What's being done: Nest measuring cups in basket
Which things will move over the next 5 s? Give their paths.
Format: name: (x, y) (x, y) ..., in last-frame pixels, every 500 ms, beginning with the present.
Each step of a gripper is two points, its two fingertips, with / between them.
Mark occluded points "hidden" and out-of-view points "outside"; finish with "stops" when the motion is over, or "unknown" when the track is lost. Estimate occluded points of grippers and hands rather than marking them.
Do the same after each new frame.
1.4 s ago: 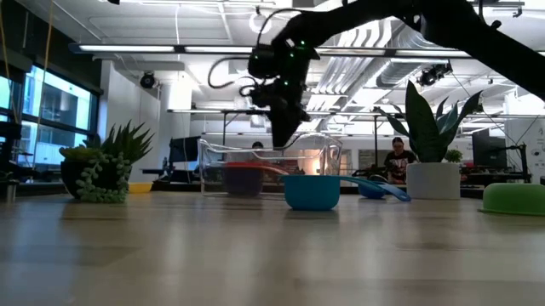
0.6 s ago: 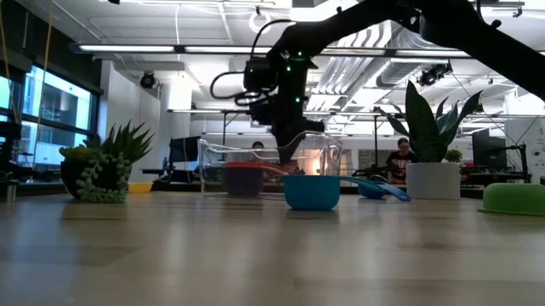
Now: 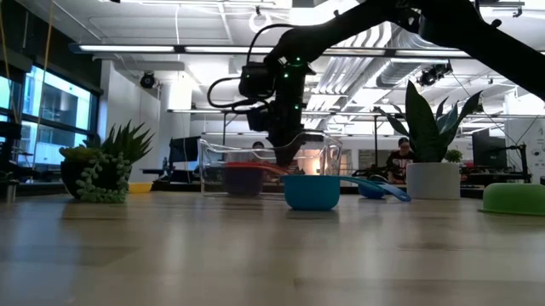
robot's right gripper: (282, 173)/(282, 173) (280, 173)/(280, 173) (267, 172)/(267, 172) (262, 169)/(262, 169) (291, 111)/(291, 111) (372, 78)/(372, 78) (386, 96)/(387, 96) (381, 100)/(381, 100) (435, 111)/(447, 119) (336, 104)/(364, 128) (329, 158)/(354, 175)

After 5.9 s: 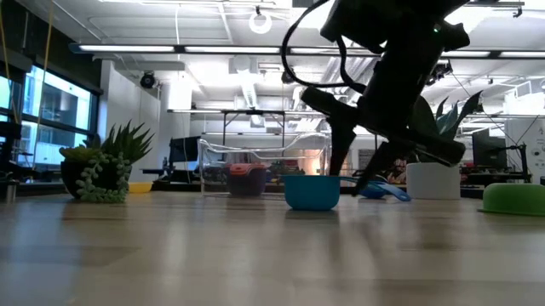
teal measuring cup: (317, 191) (324, 168) (319, 98) (286, 43) (258, 39) (258, 38) (261, 42) (260, 38) (245, 27) (237, 22) (233, 21)
robot's left gripper: outside outside outside outside (214, 33)/(229, 13) (235, 38)/(250, 18) (243, 30)/(244, 29) (242, 26)/(243, 25) outside (217, 7)/outside (215, 14)/outside
robot's right gripper: (333, 185)/(353, 196) (343, 189)/(344, 190) (349, 86)/(349, 86) (308, 50)/(308, 50) (274, 36)/(274, 36) (276, 38)/(276, 38) (278, 40)/(278, 40) (277, 39)/(277, 39) (267, 39)/(267, 39) (248, 25)/(248, 25) (240, 19)/(240, 19)

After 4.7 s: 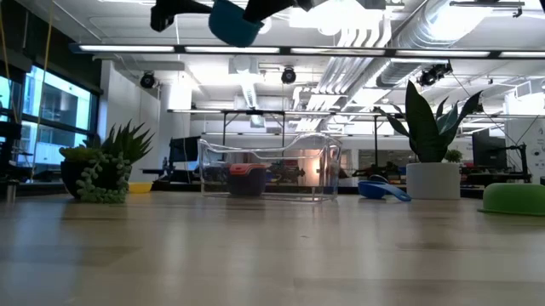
teal measuring cup: (235, 21) (232, 21) (224, 23) (189, 34) (190, 41) (208, 49) (223, 49) (224, 57) (239, 54) (243, 47) (247, 41)
robot's left gripper: (215, 11)/outside (217, 14)/outside (229, 3)/(230, 2) outside (211, 14)/(211, 14) (233, 23)/(233, 23) (203, 17)/(203, 17) (202, 31)/(202, 31) (219, 25)/(219, 25) (229, 31)/(229, 31) (236, 22)/(238, 14)
robot's right gripper: (246, 24)/(246, 24) (240, 19)/(240, 19) (240, 20)/(241, 20) (277, 17)/(284, 32) (286, 27)/(301, 61) (280, 16)/(294, 56) (271, 17)/(288, 54) (267, 29)/(273, 55) (254, 40)/(255, 61) (254, 53)/(254, 64) (257, 59)/(257, 59)

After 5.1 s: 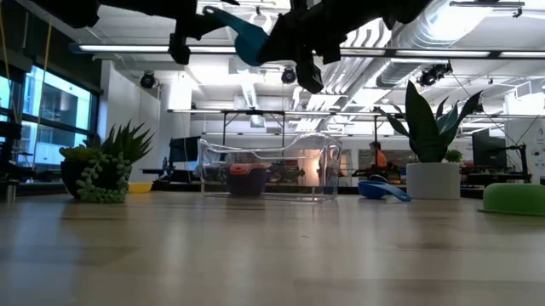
orange measuring cup: (246, 177) (246, 177) (246, 177) (245, 177) (241, 177) (236, 177) stops
purple measuring cup: (246, 182) (246, 182) (246, 182) (245, 182) (241, 182) (236, 182) stops
teal measuring cup: (248, 39) (248, 69) (248, 98) (247, 128) (244, 145) (240, 149) (237, 160) (234, 173) stops
robot's left gripper: (237, 19)/(240, 4) (206, 23)/outside outside stops
robot's right gripper: (258, 58)/(258, 59) (305, 54)/(305, 54) (276, 80)/(276, 80) (262, 127)/(262, 127) (261, 145)/(261, 145) (256, 148)/(256, 148) (251, 147)/(257, 149) (281, 121)/(289, 123) (370, 97)/(379, 104) (450, 78)/(462, 89) (543, 120)/outside

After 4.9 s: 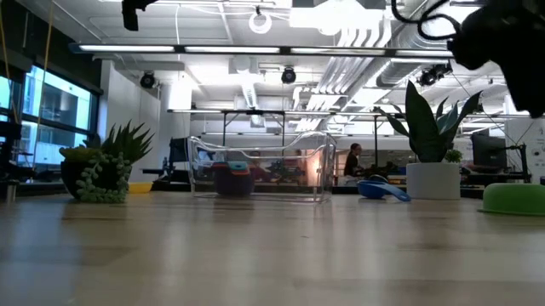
green measuring cup: (520, 200) (520, 200) (520, 200) (490, 200) (459, 200) (419, 179) (339, 69) (280, 27) (250, 89) (227, 138) (229, 142)
robot's right gripper: (523, 109)/(536, 114) outside outside (466, 200)/(487, 204) (533, 183)/outside (493, 207)/(519, 216) (446, 132)/(446, 132) outside (263, 87)/(263, 87) (244, 104)/(244, 104) (243, 111)/(244, 110)

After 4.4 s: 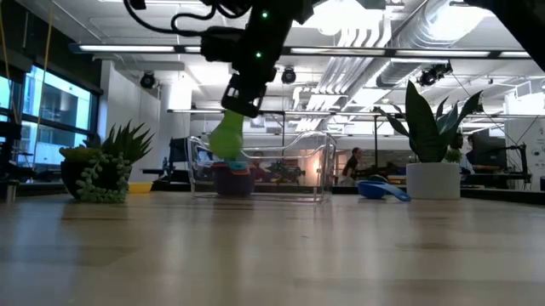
robot's right gripper: (242, 102)/(242, 102) (244, 111)/(244, 110) (243, 115)/(244, 107) (240, 99)/(242, 95) (232, 111)/(233, 111) (234, 117)/(234, 117) (260, 93)/(264, 98) (228, 87)/(240, 114) (232, 115)/(244, 136) (239, 124)/(244, 133) (239, 123)/(239, 123)

